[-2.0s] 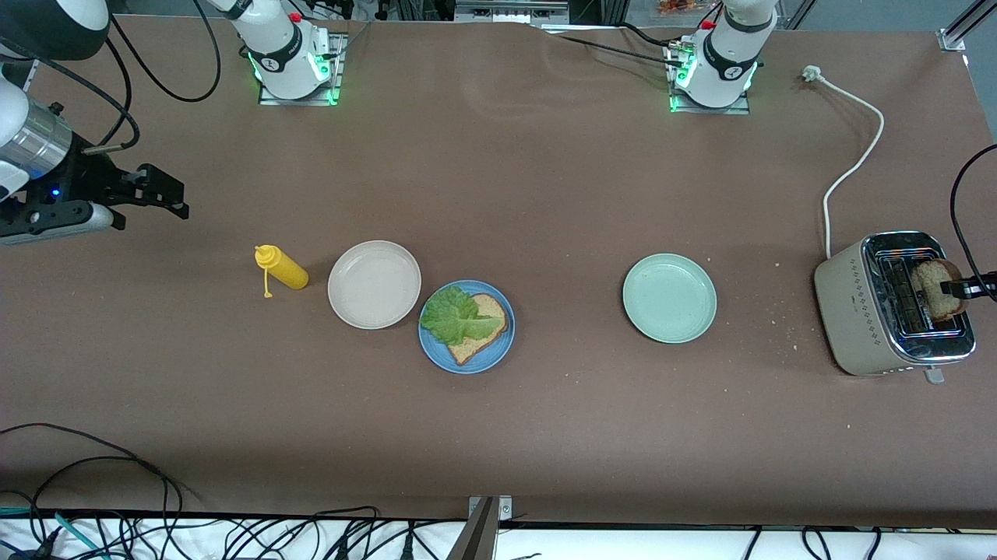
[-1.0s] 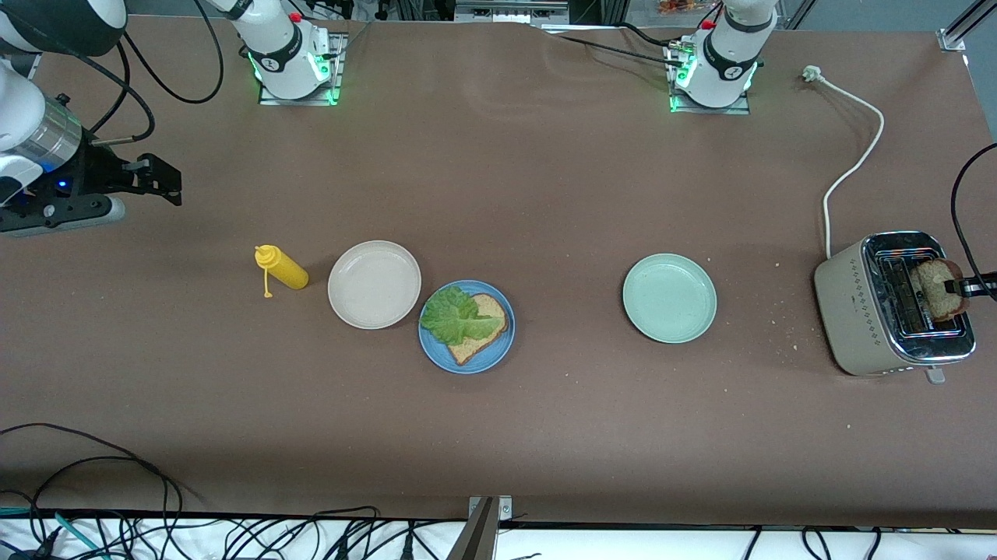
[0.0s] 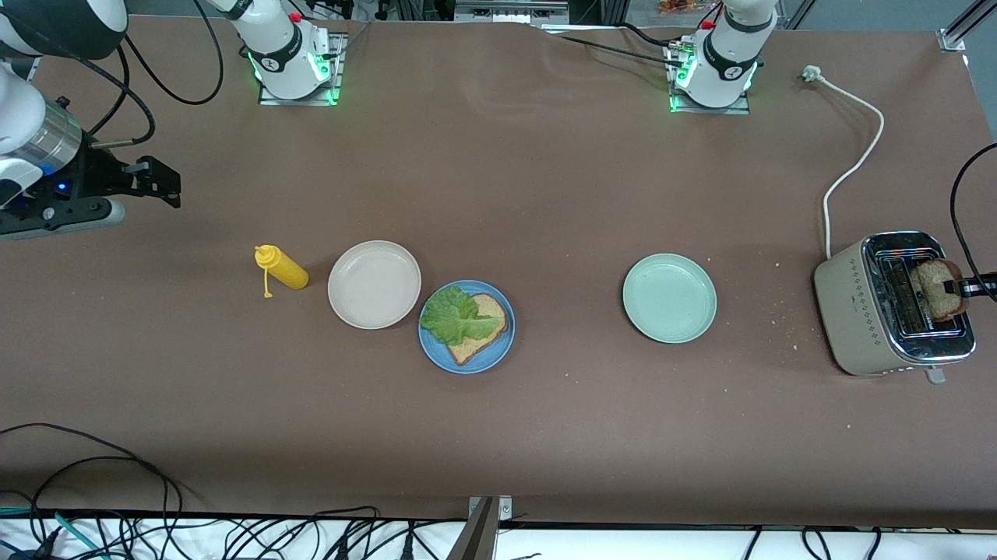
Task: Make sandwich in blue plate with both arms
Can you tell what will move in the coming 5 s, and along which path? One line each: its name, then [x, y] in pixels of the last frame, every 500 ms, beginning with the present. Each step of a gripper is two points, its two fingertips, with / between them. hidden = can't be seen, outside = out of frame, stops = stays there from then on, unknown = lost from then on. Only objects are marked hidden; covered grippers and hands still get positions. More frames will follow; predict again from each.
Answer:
yellow mustard bottle: [282, 266] [282, 266] [282, 266] [282, 266] [282, 266] [282, 266] [282, 266] [282, 266] [282, 266] [285, 271] [297, 288]
slice of brown bread: [936, 289] [936, 289] [945, 291] [950, 272] [955, 253] [959, 233] [934, 236] [908, 241] [881, 246] stops
robot's left gripper: [948, 287]/[952, 286] [948, 287]/[952, 286] [959, 287]/[963, 286] [975, 276]/[980, 275] [991, 253]/[995, 252] [993, 219]/outside [957, 209]/[962, 209] [925, 217]/[930, 216] [903, 231]/[908, 230] stops
robot's right gripper: [111, 212]/[175, 203] [103, 215]/[168, 205] [135, 231]/[193, 207] [175, 258]/[211, 218] [205, 290]/[223, 244] [220, 308]/[225, 263] [240, 311]/[239, 269] [277, 299]/[271, 259] [293, 290]/[287, 252] [304, 288]/[301, 268] [309, 295]/[307, 281]

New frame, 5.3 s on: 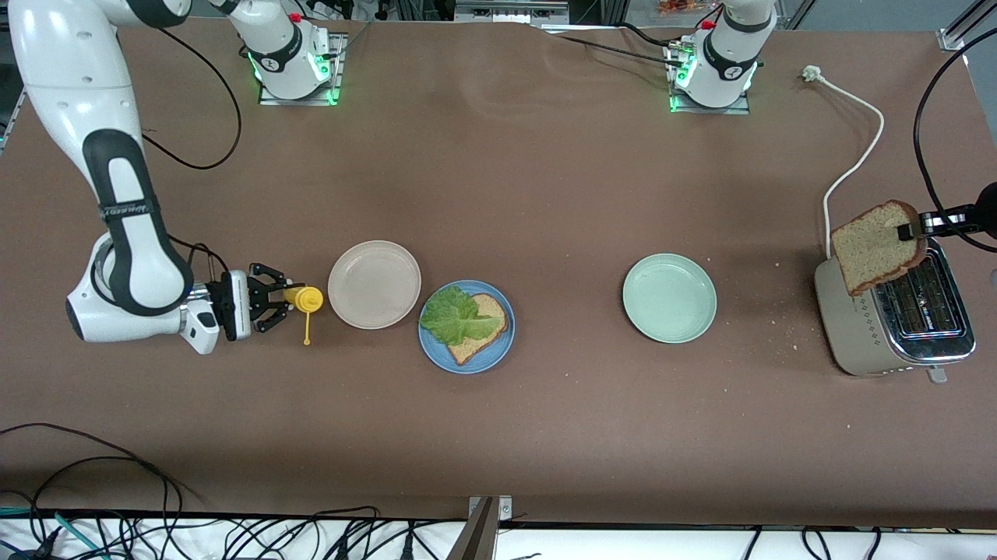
yellow mustard bottle: [305, 299] [334, 294] [374, 283] [388, 284] [394, 289] [396, 293] [381, 303] [368, 308] [356, 305] [331, 297] [304, 286]
slice of brown bread: [879, 247] [879, 247] [879, 247] [879, 247] [877, 248] [875, 249] [875, 249] [835, 256] [776, 271] [707, 292] [614, 311]
robot's left gripper: [901, 232]/[906, 232] [901, 232]/[905, 232] [900, 233]/[905, 232] [901, 233]/[905, 232] [900, 233]/[904, 232] [898, 234]/[903, 233] [898, 234]/[902, 233] [869, 238]/[873, 238] [801, 260]/[805, 259] [727, 278]/[730, 276] [634, 299]/[637, 297]
robot's right gripper: [303, 298]/[302, 284] [297, 289]/[300, 277] [339, 278]/[343, 265] [353, 281]/[356, 269] [364, 288]/[367, 277] [362, 291]/[365, 281] [347, 301]/[350, 291] [332, 312]/[336, 301] [329, 298]/[333, 286] [312, 297]/[313, 285] [293, 289]/[291, 277]

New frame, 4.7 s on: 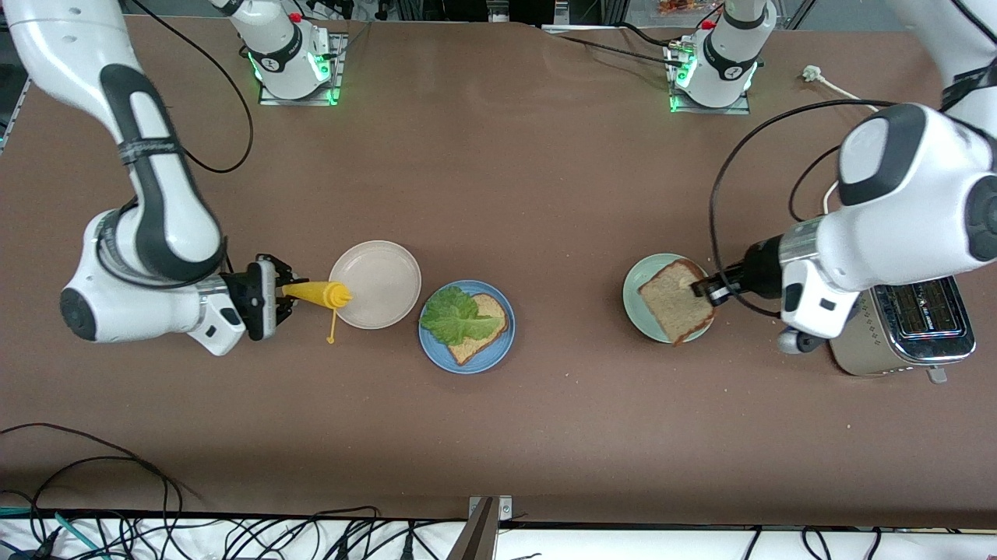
yellow mustard bottle: [316, 292] [297, 283] [303, 280] [301, 282] stops
slice of brown bread: [676, 300] [580, 317] [504, 306] [481, 307] [461, 310] [444, 313] [448, 318] [451, 322] [459, 324] [465, 322] [467, 322]
robot's left gripper: [695, 287]/[698, 285] [595, 302]/[598, 299] [511, 287]/[514, 285] [462, 294]/[465, 292] [454, 295]/[457, 294] [449, 297]/[452, 295] [455, 301]/[458, 300] [464, 308]/[469, 306] [464, 308]/[485, 298] [471, 293]/[501, 280] [488, 287]/[520, 272]
robot's right gripper: [305, 294]/[305, 281] [295, 287]/[292, 275] [314, 286]/[311, 275] [312, 294]/[309, 282] [305, 307]/[296, 275] [271, 316]/[261, 279] [237, 326]/[225, 286] [212, 328]/[205, 282] [205, 314]/[211, 264] [192, 295]/[215, 249] [191, 267]/[235, 232]

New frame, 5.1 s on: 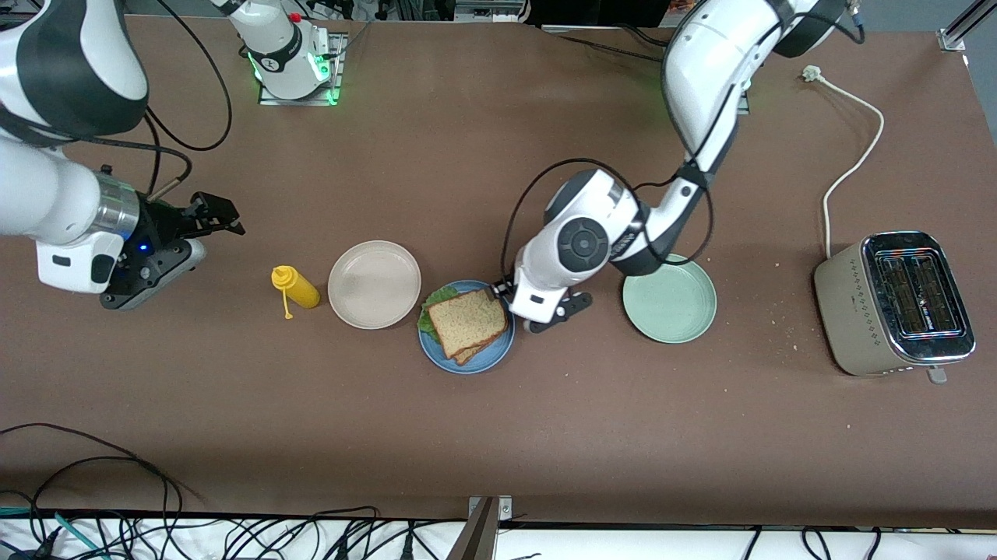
robot's left gripper: [494, 289]/[526, 273] [576, 294]/[615, 276] [697, 295]/[743, 281] [797, 295]/[851, 287] [817, 296]/[878, 288] [856, 293]/[920, 290] [858, 293]/[923, 290] [862, 293]/[927, 290] [855, 292]/[920, 290] stops
robot's right gripper: [192, 264]/[238, 231] [161, 269]/[218, 254] [87, 239]/[150, 235] [98, 225]/[160, 222] [103, 229]/[167, 226] stops

